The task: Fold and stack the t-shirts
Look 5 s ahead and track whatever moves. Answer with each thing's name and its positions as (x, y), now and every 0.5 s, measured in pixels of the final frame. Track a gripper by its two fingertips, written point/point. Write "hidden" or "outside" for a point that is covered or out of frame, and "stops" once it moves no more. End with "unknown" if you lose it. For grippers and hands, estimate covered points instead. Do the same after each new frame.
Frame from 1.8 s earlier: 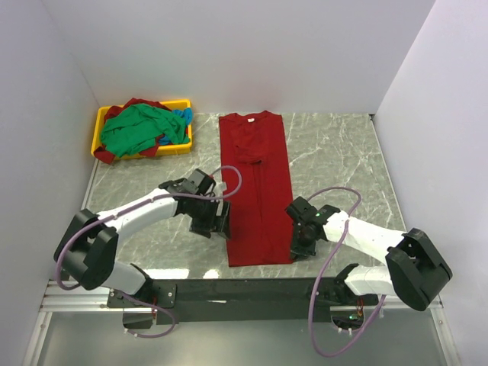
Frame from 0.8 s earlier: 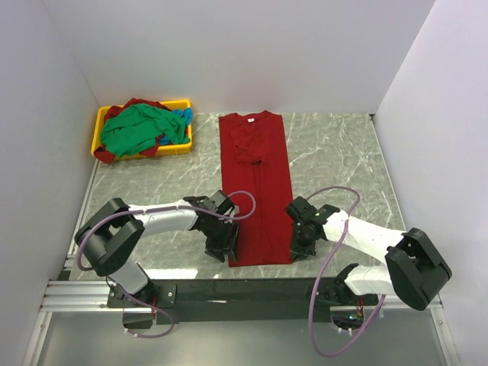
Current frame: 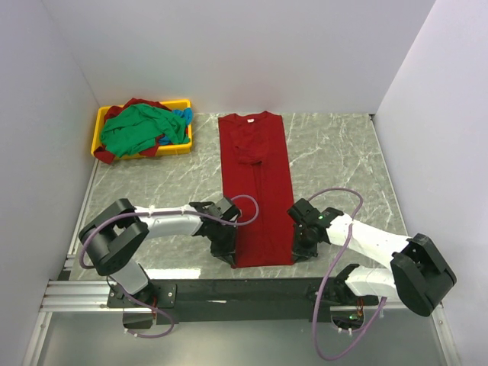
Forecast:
dark red t-shirt: (257, 189) (257, 190) (257, 191) (257, 191) (257, 191) (257, 191) (257, 191) (256, 187) (255, 175) (254, 169) (254, 164)
robot's left gripper: (235, 264)/(235, 264) (234, 264)/(234, 264) (232, 265)/(232, 265) (230, 265)/(230, 265) (230, 265)/(230, 265) (229, 266)/(229, 266) (229, 266)/(229, 266) (224, 248)/(224, 248) (220, 223)/(220, 223) (221, 200)/(221, 200) (221, 182)/(221, 182)
robot's right gripper: (293, 261)/(294, 261) (295, 261)/(297, 262) (296, 262)/(297, 262) (295, 262)/(297, 262) (294, 262)/(302, 264) (297, 263)/(305, 265) (299, 264)/(299, 264) (297, 252)/(297, 252) (293, 230)/(293, 230) (290, 202)/(290, 202) (288, 181)/(288, 181)

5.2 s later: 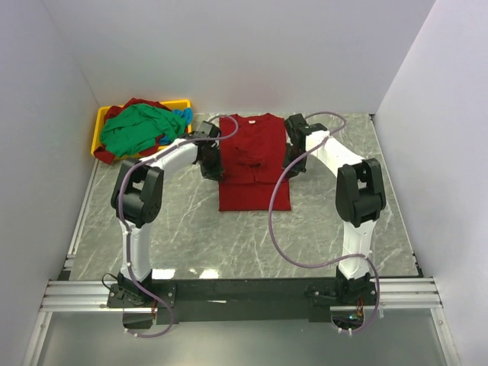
robot's left gripper: (222, 180)/(222, 180) (213, 155)/(221, 152) (221, 179)/(230, 176) (233, 195)/(241, 193) (236, 201)/(244, 199) (234, 203)/(242, 202) (225, 202)/(235, 200) (212, 205)/(223, 201) (209, 208)/(220, 204) (206, 212)/(217, 206) (208, 214)/(218, 209)
robot's right gripper: (287, 178)/(287, 178) (283, 150)/(289, 153) (275, 176)/(282, 178) (264, 182)/(271, 184) (262, 181)/(269, 183) (257, 150)/(264, 152) (278, 167)/(285, 169) (288, 207)/(296, 209) (286, 205)/(294, 208) (284, 208)/(291, 210) (286, 210)/(287, 211)

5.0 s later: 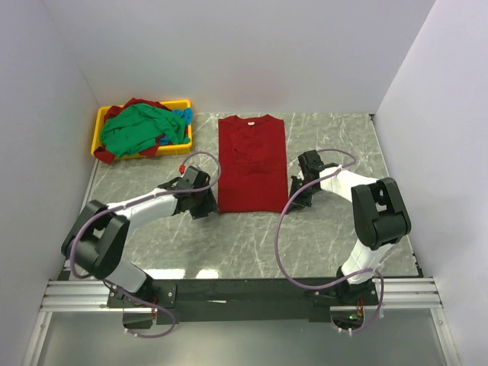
dark red t-shirt: (252, 165) (252, 165) (252, 165) (253, 166) (254, 172) (257, 187) (259, 195) (261, 191) (261, 188) (259, 185) (258, 183)
robot's left gripper: (208, 214)/(218, 209) (213, 211)/(222, 208) (217, 210)/(222, 208) (222, 208)/(222, 208) (215, 200)/(215, 200) (217, 225)/(217, 225) (224, 219)/(224, 219) (227, 197)/(227, 197) (223, 185)/(223, 185) (221, 176)/(221, 176) (209, 176)/(223, 167)
robot's right gripper: (286, 210)/(287, 211) (286, 211)/(286, 211) (286, 211)/(286, 211) (287, 211)/(287, 211) (295, 205)/(295, 205) (305, 218)/(305, 218) (307, 213)/(307, 213) (306, 189)/(306, 189) (298, 167)/(298, 167) (291, 156)/(291, 156) (278, 148)/(290, 151)

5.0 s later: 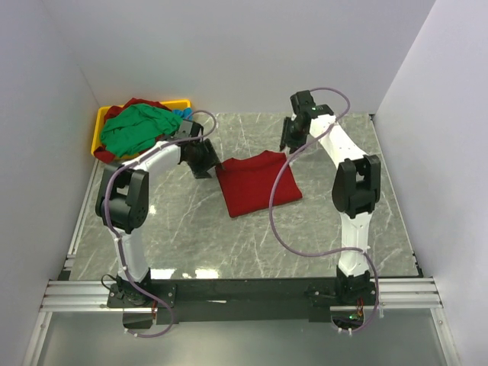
dark red t-shirt: (258, 183) (258, 183) (258, 183) (258, 183) (258, 183) (259, 183) (266, 177) (292, 160) (322, 147) (338, 142) (349, 140)
robot's left gripper: (211, 176)/(223, 168) (207, 175)/(223, 164) (215, 185)/(231, 177) (220, 184)/(229, 179) (225, 182)/(225, 182) (225, 183)/(225, 182) (216, 183)/(233, 175) (209, 186)/(229, 177) (207, 187)/(227, 177) (203, 192)/(223, 181) (203, 194)/(224, 183)
robot's right gripper: (280, 150)/(290, 152) (278, 151)/(296, 156) (286, 163)/(302, 168) (285, 167)/(300, 173) (282, 169)/(296, 174) (279, 170)/(287, 173) (283, 170)/(283, 170) (317, 148)/(317, 148) (349, 141)/(349, 141) (366, 132)/(366, 132) (364, 127)/(385, 131)

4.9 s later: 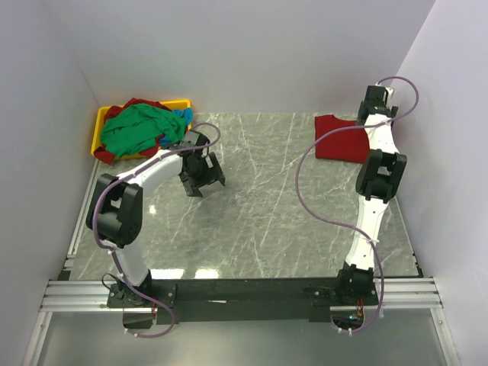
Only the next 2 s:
robot's left gripper: (203, 195)/(224, 184) (199, 181)/(220, 169) (184, 180)/(205, 167) (173, 176)/(194, 163) (171, 175)/(192, 162)
robot's right gripper: (365, 126)/(386, 130) (356, 121)/(379, 126) (308, 139)/(333, 144) (284, 176)/(308, 177) (284, 175)/(308, 177)

